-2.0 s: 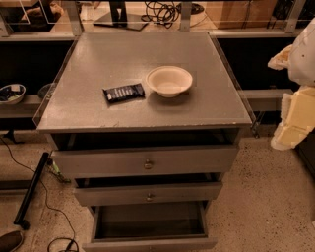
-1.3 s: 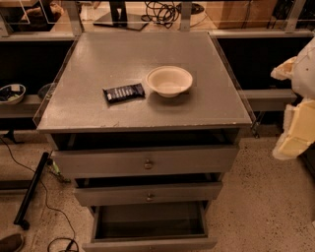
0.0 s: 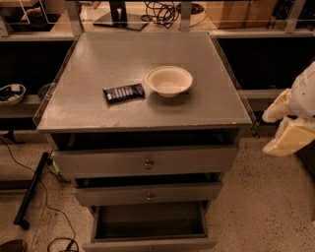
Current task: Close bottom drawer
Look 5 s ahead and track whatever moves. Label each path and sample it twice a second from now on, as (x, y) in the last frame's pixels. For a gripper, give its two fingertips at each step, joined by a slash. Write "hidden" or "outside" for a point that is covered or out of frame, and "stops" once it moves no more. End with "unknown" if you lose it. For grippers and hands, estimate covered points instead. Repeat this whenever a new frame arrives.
robot gripper: (264, 118)/(264, 150) (263, 129)/(264, 136) (265, 134)/(266, 139) (265, 143)/(266, 148) (261, 159)/(262, 164) (258, 175)/(259, 180) (257, 189)/(258, 194) (252, 209)/(254, 214) (249, 221)/(251, 226) (246, 229)/(248, 234) (237, 241)/(239, 247)

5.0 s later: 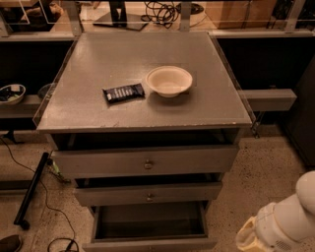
robot gripper: (237, 241)/(239, 247) (232, 247)/(234, 249) (226, 250)/(228, 250) (222, 250)/(224, 250) (220, 250)/(222, 250) (218, 250)/(220, 250) (215, 250)/(217, 250) (212, 250)/(214, 250) (206, 250)/(208, 250) (201, 250)/(203, 250) (197, 250)/(199, 250)

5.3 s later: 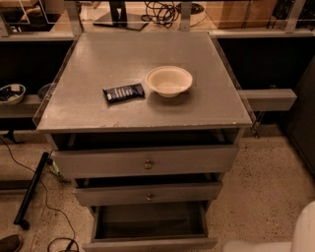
robot gripper: (194, 250)/(196, 250) (186, 250)/(188, 250) (184, 250)/(186, 250) (181, 250)/(183, 250) (178, 250)/(180, 250) (173, 250)/(174, 250) (170, 250)/(171, 250) (169, 250)/(170, 250) (168, 250)/(169, 250) (170, 248)/(171, 250) (176, 243)/(177, 247)

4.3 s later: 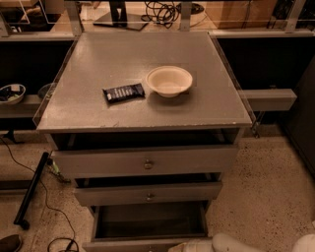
robot gripper: (168, 250)/(169, 250) (174, 245)/(175, 248) (176, 243)/(177, 247) (173, 245)/(174, 249) (168, 249)/(169, 250) (168, 247)/(169, 250) (168, 244)/(169, 248) (168, 243)/(168, 246) (167, 242)/(167, 246) (166, 242)/(166, 246) (164, 241)/(165, 245)

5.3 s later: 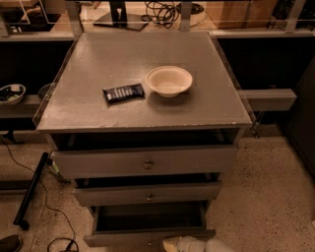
grey drawer with knob: (150, 223) (150, 223) (150, 222) (150, 222) (150, 222) (150, 221) (150, 220) (150, 220) (149, 219) stops
robot gripper: (163, 241)/(164, 245) (162, 240)/(163, 244) (161, 238)/(162, 242) (161, 237)/(162, 241) (161, 237)/(162, 241) (161, 236)/(161, 240) (159, 233)/(160, 237) (159, 233)/(160, 237) (158, 231)/(159, 235) (158, 229)/(158, 233) (157, 228)/(157, 232)

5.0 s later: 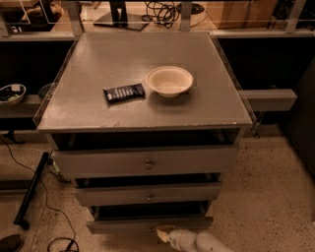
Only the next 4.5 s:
grey drawer with knob: (150, 217) (149, 216) (150, 214) (149, 213) (149, 213) (149, 212) stops
robot gripper: (157, 228)/(157, 232) (153, 225)/(154, 229) (152, 223)/(152, 227) (151, 221)/(151, 225) (151, 221)/(151, 225) (150, 220)/(150, 223) (148, 217)/(149, 220) (145, 216)/(146, 220) stops

